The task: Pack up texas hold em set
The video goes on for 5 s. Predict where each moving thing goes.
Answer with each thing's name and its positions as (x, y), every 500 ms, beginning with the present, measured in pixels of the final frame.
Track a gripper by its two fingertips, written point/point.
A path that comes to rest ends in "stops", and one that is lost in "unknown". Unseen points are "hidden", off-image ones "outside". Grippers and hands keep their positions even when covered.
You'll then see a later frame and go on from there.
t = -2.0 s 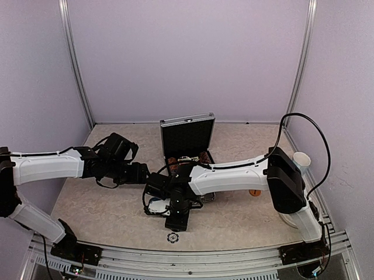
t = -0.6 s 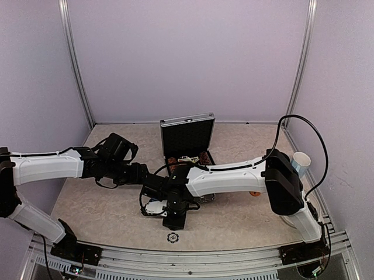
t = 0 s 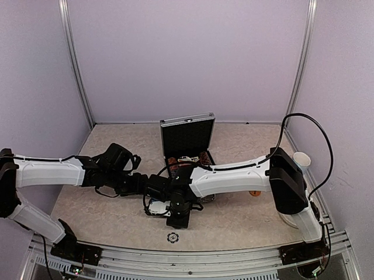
robot's left gripper: (139, 191)/(153, 189) (149, 190)/(160, 187) (157, 186)/(166, 183) (151, 183)/(159, 179) (159, 192)/(165, 187) (166, 192)/(171, 188) (171, 192)/(175, 189) (178, 184)/(178, 184) (217, 149)/(217, 150) (215, 180)/(216, 180) (213, 181)/(214, 184)
robot's right gripper: (177, 227)/(179, 217) (178, 215)/(180, 205) (181, 211)/(184, 200) (174, 199)/(177, 188) (173, 197)/(176, 187) (172, 197)/(175, 186) (171, 196)/(175, 185) (174, 199)/(183, 176) (226, 155)/(247, 140) (235, 165)/(257, 152) (233, 166)/(255, 154)

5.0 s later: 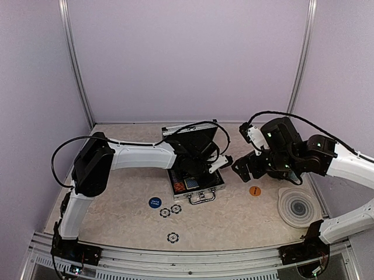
aluminum poker case: (192, 162) (195, 169) (191, 157) stops
robot's left gripper: (213, 180)/(215, 184) (202, 166)/(214, 179) (179, 132)/(195, 139) (176, 130)/(192, 135) (183, 134)/(200, 139) (188, 132)/(205, 138) (171, 125)/(190, 127) (147, 125)/(169, 124) (141, 134)/(164, 132) (140, 135)/(162, 133) (138, 139)/(160, 137)
robot's right gripper: (233, 167)/(254, 154) (229, 171)/(250, 157) (222, 180)/(241, 165) (219, 182)/(238, 166) (214, 189)/(232, 171) (202, 205)/(216, 183) (189, 228)/(196, 204) (174, 242)/(177, 217) (176, 250)/(176, 225) (175, 248)/(174, 227) (174, 247)/(173, 229)

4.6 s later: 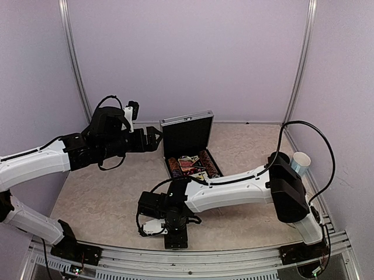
black and white poker chip: hidden hidden (175, 238) (178, 236) (187, 219) (192, 215) (194, 214) (194, 213) (195, 211) (196, 210) hidden
robot's left gripper: (139, 137)/(162, 135) (138, 140)/(160, 138) (138, 140)/(160, 138) (139, 141)/(161, 139) (144, 151)/(166, 149) (155, 161)/(176, 161) (159, 165)/(180, 165) stops
robot's right gripper: (175, 248)/(174, 228) (173, 246)/(172, 230) (173, 243)/(172, 232) (178, 238)/(178, 228) (186, 221)/(187, 211) (190, 217)/(192, 206) (191, 216)/(193, 206) (192, 215)/(194, 204) (193, 214)/(195, 203) (195, 212)/(197, 201) (202, 207)/(205, 197)

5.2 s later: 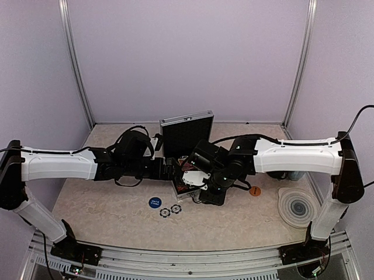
black and white poker chip: hidden hidden hidden hidden hidden hidden hidden (211, 168) (208, 179) (205, 179) (204, 180)
robot's left gripper: (161, 170)/(181, 170) (176, 179)/(191, 178) (193, 193)/(203, 191) (198, 195)/(206, 192) (201, 192)/(207, 189) (204, 190)/(206, 189) (206, 190)/(206, 190) (210, 171)/(210, 171) (209, 180)/(210, 180) (204, 180)/(204, 180) (204, 181)/(205, 181)
robot's right gripper: (204, 202)/(207, 191) (205, 196)/(209, 185) (205, 195)/(209, 184) (208, 197)/(211, 186) (204, 197)/(207, 186) (202, 195)/(205, 184) (200, 196)/(207, 175) (223, 159)/(243, 140) (230, 162)/(251, 146) (228, 163)/(248, 147) (221, 169)/(240, 153)

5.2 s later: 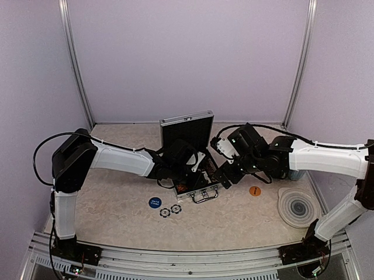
black and white poker chip: (205, 181) (205, 181) (204, 180) (204, 180) (203, 180) (202, 180) (204, 179) (208, 177) (218, 174) (225, 171) hidden
robot's left gripper: (203, 183)/(206, 184) (203, 183)/(208, 186) (204, 182)/(209, 184) (205, 182)/(207, 183) (205, 180)/(205, 180) (204, 178)/(204, 179) (205, 176)/(205, 177) (209, 175)/(209, 176) (220, 171)/(221, 171) (223, 177)/(223, 177) (221, 174)/(221, 175)
robot's right gripper: (215, 177)/(233, 160) (212, 173)/(229, 155) (213, 168)/(231, 150) (214, 167)/(233, 150) (214, 167)/(233, 150) (214, 167)/(233, 150) (215, 167)/(233, 149) (221, 161)/(241, 144) (234, 160)/(256, 146) (242, 156)/(265, 144) (242, 157)/(265, 145)

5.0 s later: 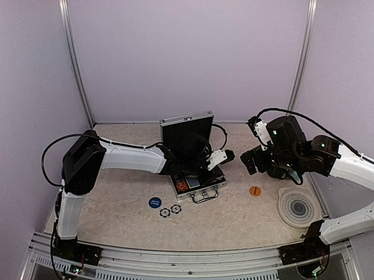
robot's left gripper: (221, 175)/(222, 175) (221, 174)/(221, 174) (222, 176)/(222, 176) (224, 174)/(224, 174) (223, 176)/(223, 176) (223, 175)/(223, 175) (222, 173)/(223, 173) (219, 177)/(220, 179) (210, 167)/(218, 181) (176, 139)/(199, 150) (137, 166)/(161, 170)
robot's right gripper: (242, 157)/(265, 145) (241, 158)/(264, 146) (241, 159)/(264, 146) (241, 160)/(264, 147) (240, 161)/(262, 148) (239, 162)/(261, 149) (238, 162)/(261, 149) (238, 162)/(260, 149) (237, 163)/(259, 150) (218, 179)/(236, 163) (186, 188)/(201, 170)

